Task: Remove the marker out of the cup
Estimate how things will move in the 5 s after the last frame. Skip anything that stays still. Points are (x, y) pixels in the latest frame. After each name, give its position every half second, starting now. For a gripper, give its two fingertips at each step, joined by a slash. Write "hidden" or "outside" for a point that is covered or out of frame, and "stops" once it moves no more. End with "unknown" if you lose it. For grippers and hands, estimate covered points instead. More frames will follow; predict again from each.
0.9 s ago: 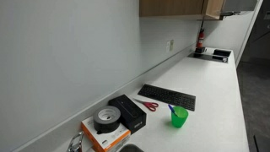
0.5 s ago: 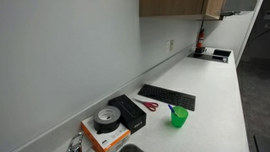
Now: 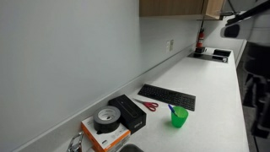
blue-capped marker: (175, 113) (175, 113) (175, 113) (175, 113) (175, 113) (175, 113) (175, 113) (175, 113) (175, 113) (179, 107) (191, 106)
gripper: (248, 105)/(257, 132) (215, 98)/(208, 111) (213, 97)/(205, 109) (205, 98)/(196, 109) (187, 101)/(175, 109) (180, 100)/(167, 107) (176, 103)/(164, 111) (177, 104)/(165, 111) (174, 108)/(169, 111) (177, 98)/(175, 99) (188, 91)/(186, 92)

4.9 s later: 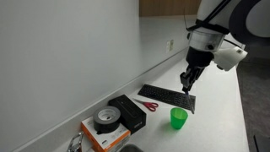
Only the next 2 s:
blue-capped marker: (189, 102) (199, 134) (201, 150) (187, 150) (179, 150)
gripper: (187, 89)/(185, 91) (193, 121)/(192, 123) (191, 140)/(190, 143) (185, 134)/(182, 145) (183, 124)/(176, 141)

